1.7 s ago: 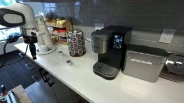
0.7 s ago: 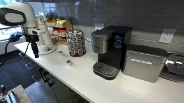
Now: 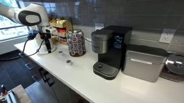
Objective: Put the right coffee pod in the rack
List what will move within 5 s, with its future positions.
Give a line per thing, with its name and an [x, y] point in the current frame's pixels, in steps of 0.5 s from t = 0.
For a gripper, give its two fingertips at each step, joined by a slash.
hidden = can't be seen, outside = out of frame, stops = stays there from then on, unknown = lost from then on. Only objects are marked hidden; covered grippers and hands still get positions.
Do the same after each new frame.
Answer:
gripper: [50, 53]/[49, 49] [52, 53]/[50, 49] [53, 54]/[52, 50] [60, 57]/[59, 52] [64, 60]/[63, 56] [67, 62]/[66, 57] [70, 63]/[68, 59] [71, 64]/[70, 60] stops

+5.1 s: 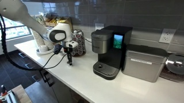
white coffee pod with dark red lid: [70, 64] [69, 63] [67, 56] [65, 49] [64, 43] [64, 42] [65, 40] [67, 39] [68, 37] [69, 37] [70, 37]
gripper: [71, 65]/[70, 62] [70, 64]/[70, 61] [68, 58]/[67, 55] [66, 50]/[64, 46] [65, 43]/[63, 40] [65, 43]/[63, 39] [66, 40]/[64, 36] [67, 38]/[65, 33] [68, 37]/[67, 32] [70, 38]/[69, 34] [72, 39]/[70, 34]

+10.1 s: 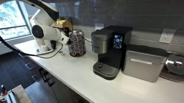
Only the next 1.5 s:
gripper: [72, 41]/[71, 32] [71, 41]/[68, 32] [68, 40]/[63, 33] [66, 39]/[58, 33]

